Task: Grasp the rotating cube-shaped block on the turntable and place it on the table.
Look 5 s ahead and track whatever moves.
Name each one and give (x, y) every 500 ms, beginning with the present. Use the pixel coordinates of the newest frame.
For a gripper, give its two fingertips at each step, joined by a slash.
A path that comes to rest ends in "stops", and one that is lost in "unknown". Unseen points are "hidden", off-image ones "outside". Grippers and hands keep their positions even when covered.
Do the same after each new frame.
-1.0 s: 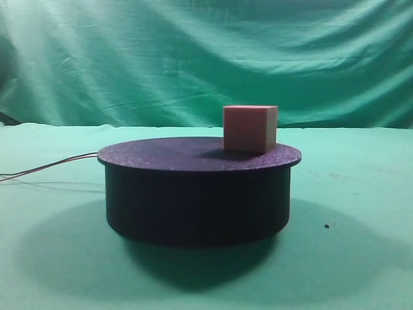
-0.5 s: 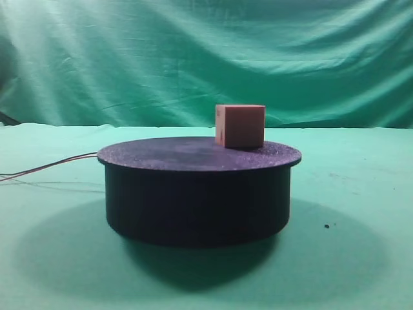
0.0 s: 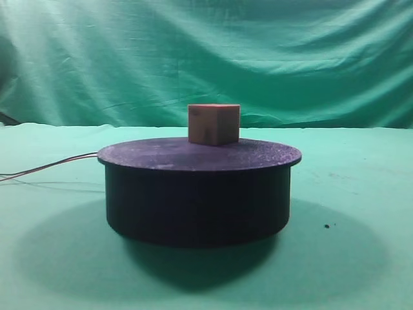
pink cube block: (214, 124) (186, 124) (162, 125) (151, 129) (162, 132) (193, 134) (241, 135) (305, 138) (369, 142) (402, 187) (405, 194)
black robot gripper: outside outside outside outside (296, 58)/(324, 70) (227, 50)/(321, 87) (219, 53)/(324, 96) (286, 99)/(360, 118) (353, 145)/(396, 140) (344, 157)/(412, 146) outside

